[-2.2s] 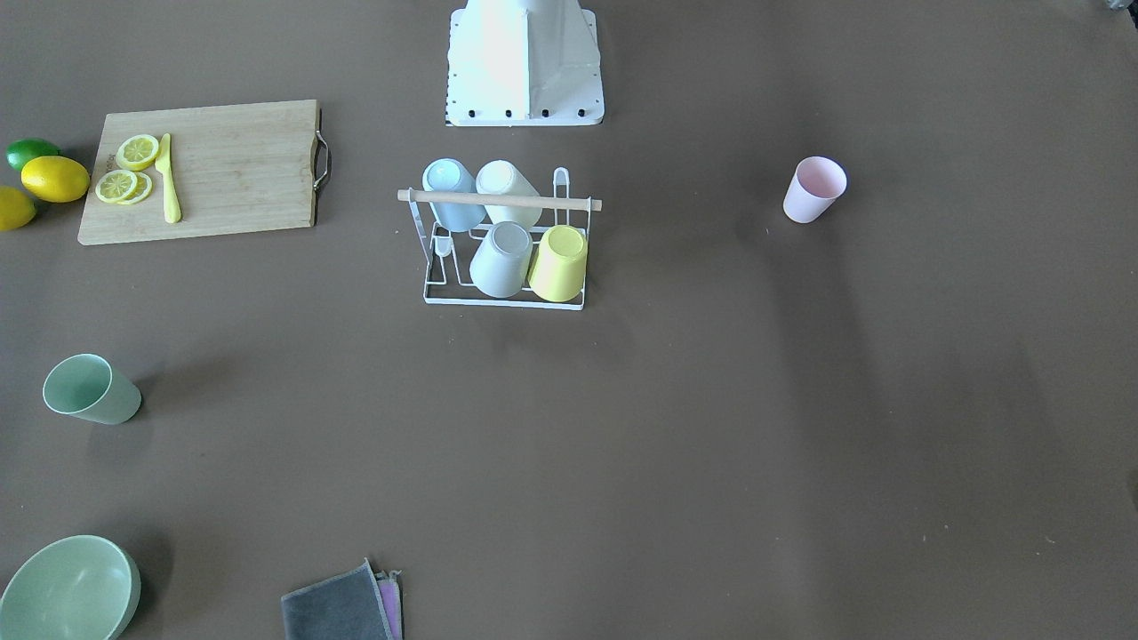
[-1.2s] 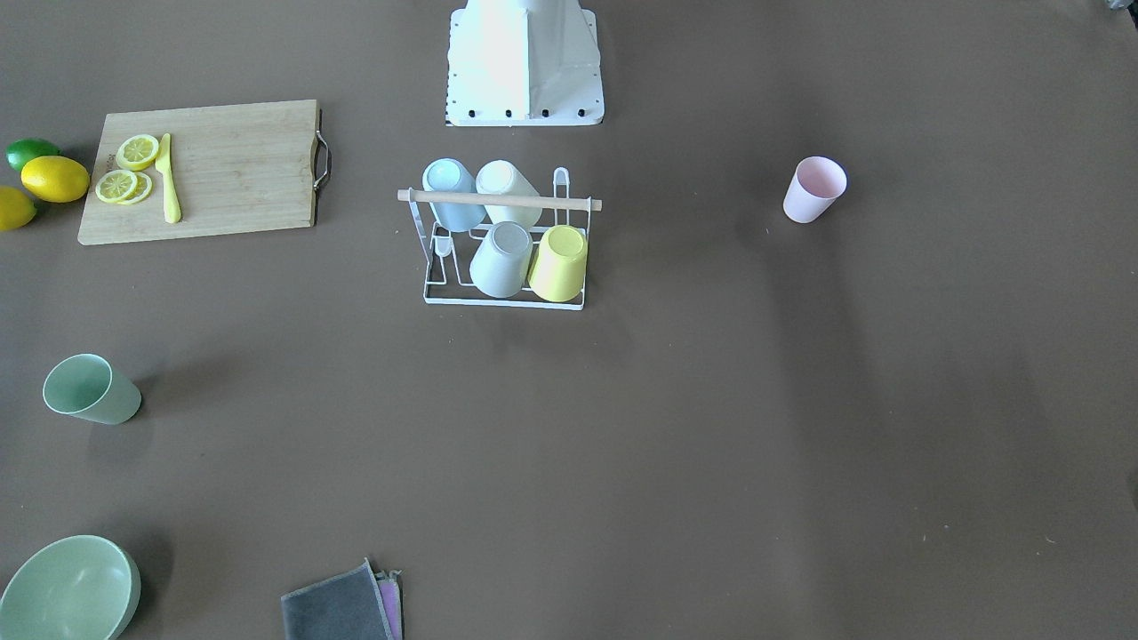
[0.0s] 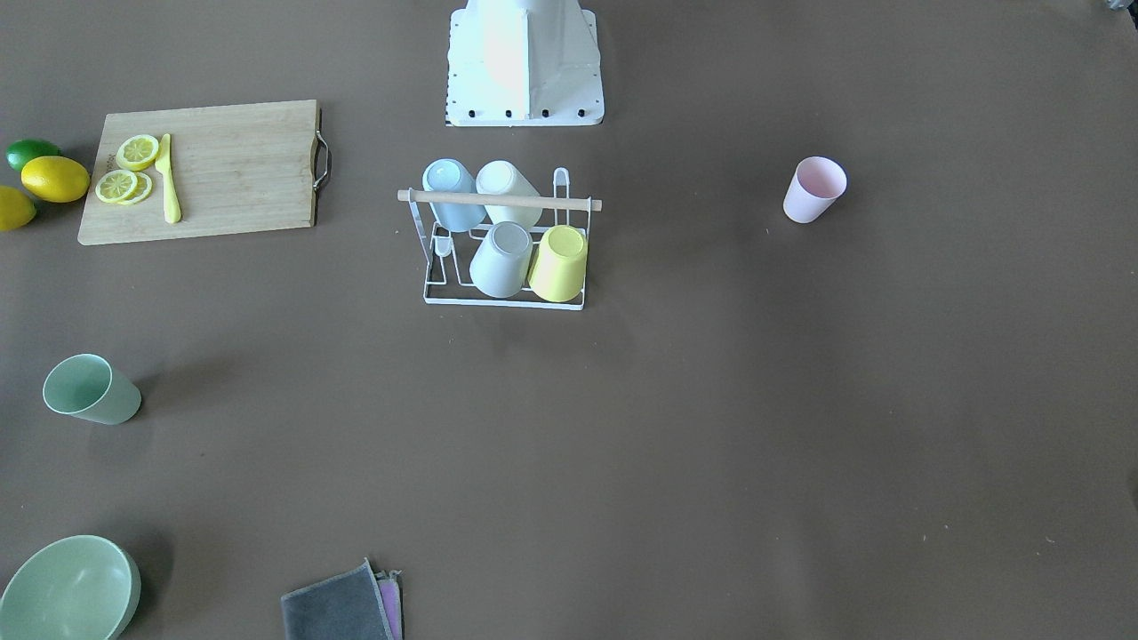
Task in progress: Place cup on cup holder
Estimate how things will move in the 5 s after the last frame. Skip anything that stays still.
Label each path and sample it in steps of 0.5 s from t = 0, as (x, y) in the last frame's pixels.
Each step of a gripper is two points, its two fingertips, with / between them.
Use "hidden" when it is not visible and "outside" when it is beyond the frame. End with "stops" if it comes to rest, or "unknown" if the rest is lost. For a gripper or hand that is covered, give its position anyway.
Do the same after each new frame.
robot's left gripper: outside outside/(1093, 228) (1115, 268)/(1036, 239) (1026, 269)/(954, 236) (950, 253)/(885, 221) (901, 235)/(842, 202) (878, 216)/(821, 186) (855, 224)/(799, 195) (839, 216)/(787, 187) stops
robot's right gripper: outside outside (31, 317)/outside (90, 354)/(4, 389) (104, 387)/(18, 421) (131, 402)/(48, 439) (118, 386)/(37, 427) (128, 376)/(55, 422) (131, 378)/(68, 430) (140, 373)/(81, 427) (139, 372)/(84, 427)

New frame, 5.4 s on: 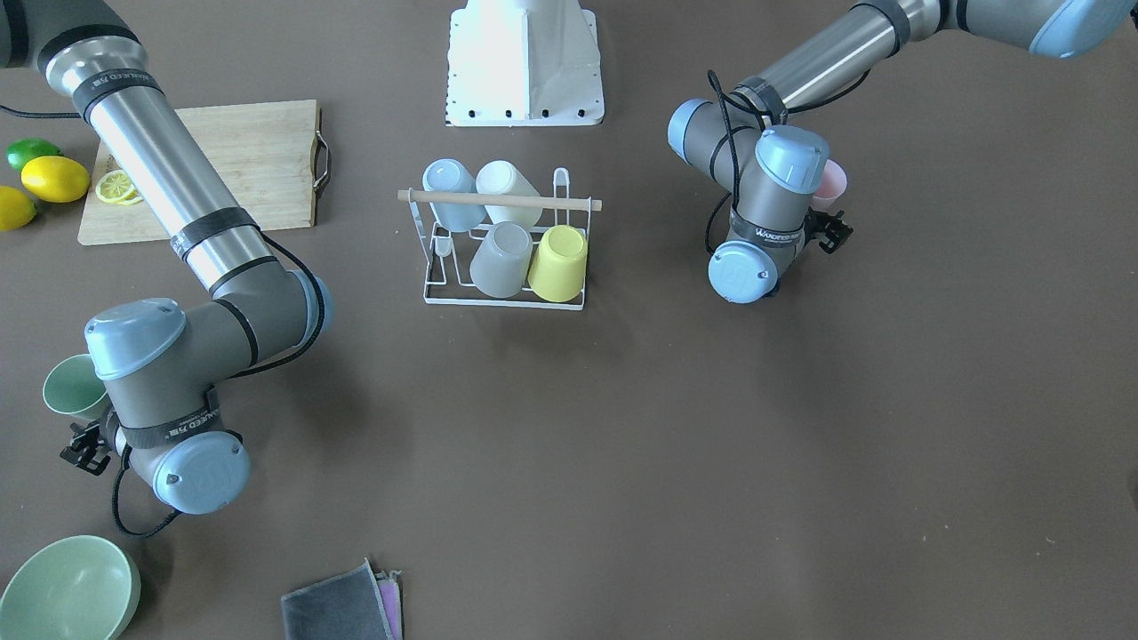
green cup: (93, 389) (93, 389) (93, 388) (94, 386) hidden hidden hidden hidden (183, 456) (207, 431) (231, 406)
pink cup: (814, 188) (818, 188) (821, 188) (823, 188) (827, 188) (832, 187) (838, 185) (844, 182) (854, 183) (889, 212) (924, 240)
robot's left gripper: (836, 212)/(788, 181) (841, 208)/(794, 178) (845, 203)/(798, 172) (848, 202)/(801, 171) (853, 199)/(807, 168) (857, 194)/(811, 164) (855, 190)/(816, 165) (855, 182)/(821, 158) (896, 199)/(861, 170) (955, 241)/(922, 205) (959, 278)/(928, 239)
robot's right gripper: (135, 370)/(82, 426) (125, 367)/(75, 425) (126, 365)/(78, 421) (120, 366)/(79, 415) (96, 364)/(60, 409) (80, 364)/(36, 412) (119, 405)/(76, 455) (175, 431)/(128, 478) (227, 425)/(180, 475) (237, 396)/(191, 450) (298, 368)/(255, 424)

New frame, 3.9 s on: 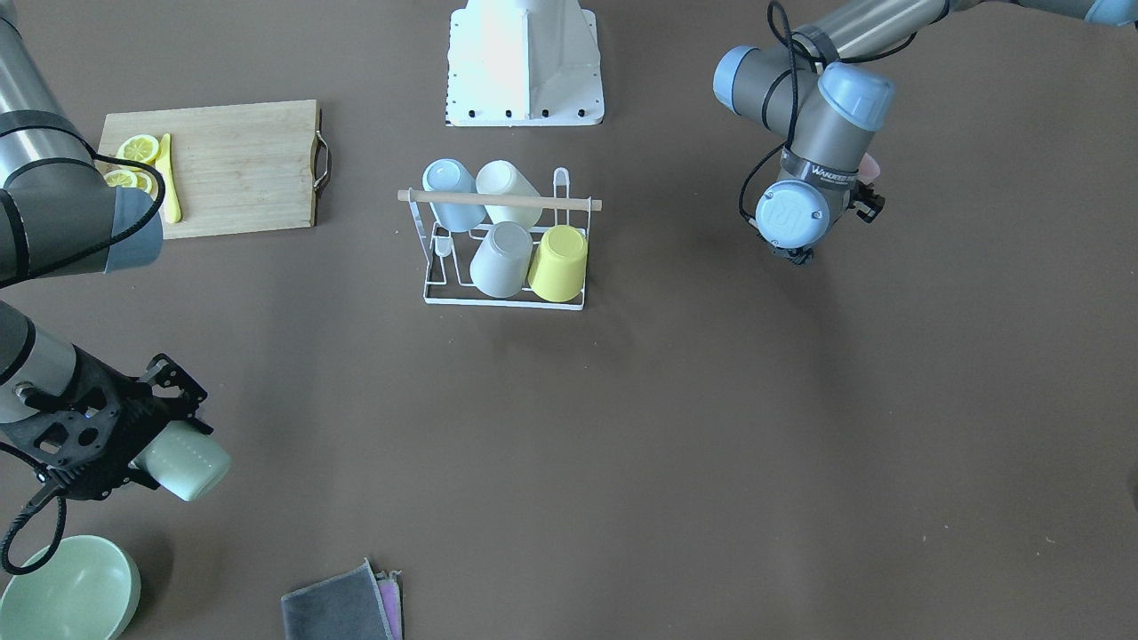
green cup: (180, 459) (204, 434) (228, 409) (274, 367) (339, 311) (401, 258) (439, 226) (445, 223) (449, 220) (442, 216) (434, 211)
pink cup: (850, 180) (885, 208) (920, 236) (924, 263) (905, 290) (886, 313) (878, 316) (871, 295) (860, 273) (831, 240) (801, 208)
robot's left gripper: (887, 195)/(852, 167) (952, 237)/(919, 201) (959, 274)/(928, 234) (951, 309)/(920, 269) (939, 338)/(909, 298) (914, 345)/(881, 307) (904, 351)/(869, 315) (894, 339)/(855, 306) (877, 311)/(836, 280) (842, 277)/(800, 247) (794, 234)/(755, 202)
robot's right gripper: (225, 428)/(178, 478) (235, 399)/(189, 453) (285, 373)/(241, 429) (348, 324)/(309, 382) (388, 268)/(356, 326) (423, 237)/(400, 288) (458, 208)/(440, 256) (465, 202)/(448, 249) (467, 202)/(450, 248) (464, 199)/(448, 244) (449, 190)/(432, 237)

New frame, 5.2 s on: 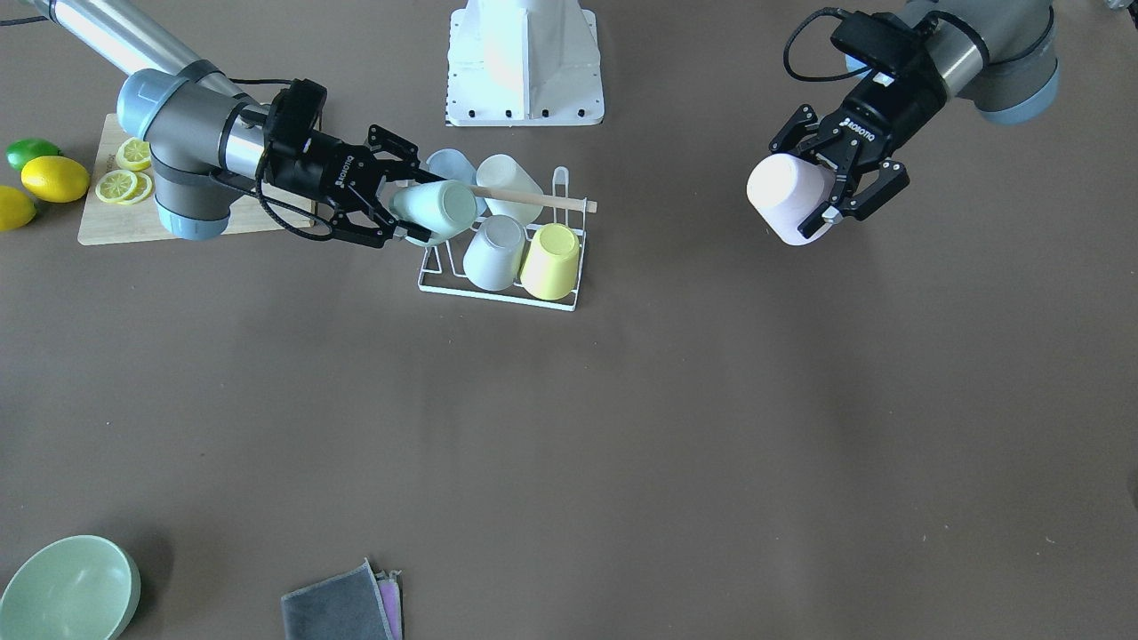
green cup: (432, 210) (433, 236) (434, 252) stops
pink cup: (791, 197) (754, 159) (708, 128) (646, 109) (604, 105) (584, 116) (563, 127) (558, 144) (558, 162) (558, 181) (558, 186)
robot's left gripper: (787, 225)/(749, 192) (771, 205)/(735, 172) (690, 145)/(663, 111) (623, 127)/(602, 91) (585, 145)/(566, 105) (557, 153)/(543, 113) (544, 161)/(531, 121) (540, 172)/(526, 132) (541, 179)/(527, 140) (551, 188)/(530, 136) (552, 189)/(531, 136)
robot's right gripper: (443, 183)/(423, 238) (418, 179)/(396, 241) (343, 229)/(315, 292) (244, 307)/(196, 365) (116, 335)/(52, 384) outside outside outside outside outside outside

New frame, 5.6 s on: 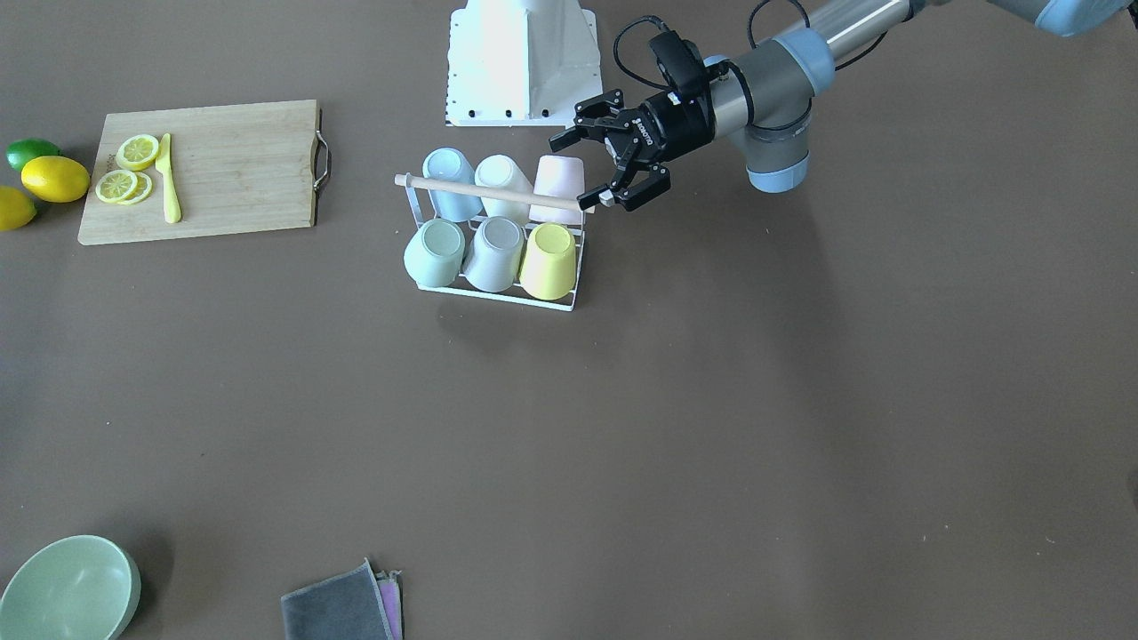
robot's left gripper: (582, 210)/(553, 158) (632, 253)/(592, 203) (715, 321)/(663, 279) (816, 351)/(754, 319) (902, 355)/(829, 331) (990, 349)/(910, 328) (1113, 310)/(1030, 303) outside/(1112, 264) outside outside outside

